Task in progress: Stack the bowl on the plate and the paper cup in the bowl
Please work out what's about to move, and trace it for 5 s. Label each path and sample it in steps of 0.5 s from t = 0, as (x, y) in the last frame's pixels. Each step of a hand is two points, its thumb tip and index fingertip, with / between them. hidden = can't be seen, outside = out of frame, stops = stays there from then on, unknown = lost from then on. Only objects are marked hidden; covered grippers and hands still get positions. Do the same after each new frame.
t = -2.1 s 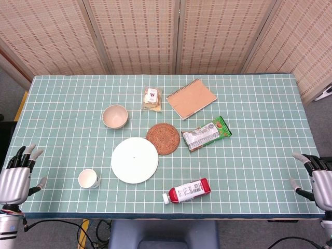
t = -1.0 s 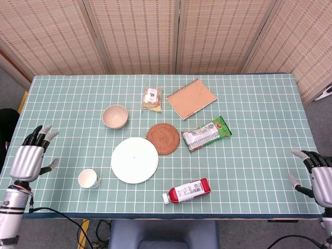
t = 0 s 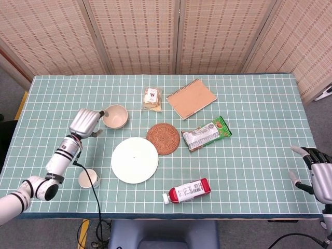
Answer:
beige bowl: (115, 117) (115, 117) (116, 117) (116, 117) (120, 117) (126, 126) (136, 148) (135, 156) stops
left robot hand: (101, 131)/(108, 114) (112, 133)/(116, 122) (110, 132)/(113, 123) (112, 130)/(113, 124) (114, 130)/(115, 125) (116, 139)/(120, 131) (123, 158)/(129, 152) (123, 165)/(130, 158) (119, 165)/(131, 153) (107, 167)/(122, 148) (96, 177)/(117, 153)

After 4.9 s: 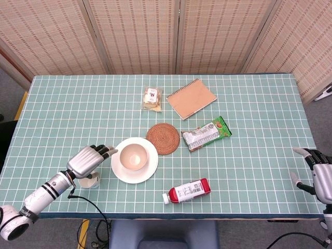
white paper cup: (89, 179) (89, 179) (89, 179) (89, 179) (90, 177) (98, 166) (119, 156) (131, 156) stops
left robot hand: (97, 175)/(118, 150) (92, 186)/(112, 160) (88, 191)/(109, 165) (86, 192)/(107, 166) (87, 186)/(104, 158) (94, 175)/(110, 148) (115, 165)/(131, 139) (126, 164)/(142, 139) (124, 162)/(139, 137) (113, 158)/(127, 132) (86, 156)/(94, 128)
right robot hand: (292, 173)/(293, 148) (291, 173)/(292, 149) (290, 173)/(292, 149) (290, 173)/(291, 149) (290, 173)/(291, 149) (290, 173)/(292, 148) (292, 173)/(293, 149) (295, 175)/(297, 150) (297, 175)/(299, 151) (296, 175)/(298, 151) (294, 174)/(295, 150)

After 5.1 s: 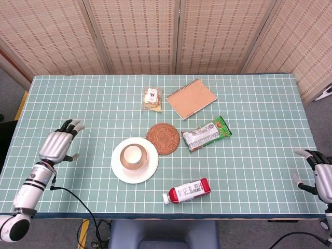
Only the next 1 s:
left robot hand: (78, 155)/(85, 127) (48, 172)/(46, 143) (49, 183)/(47, 154)
right robot hand: (293, 174)/(294, 150) (289, 175)/(290, 152) (286, 176)/(286, 152)

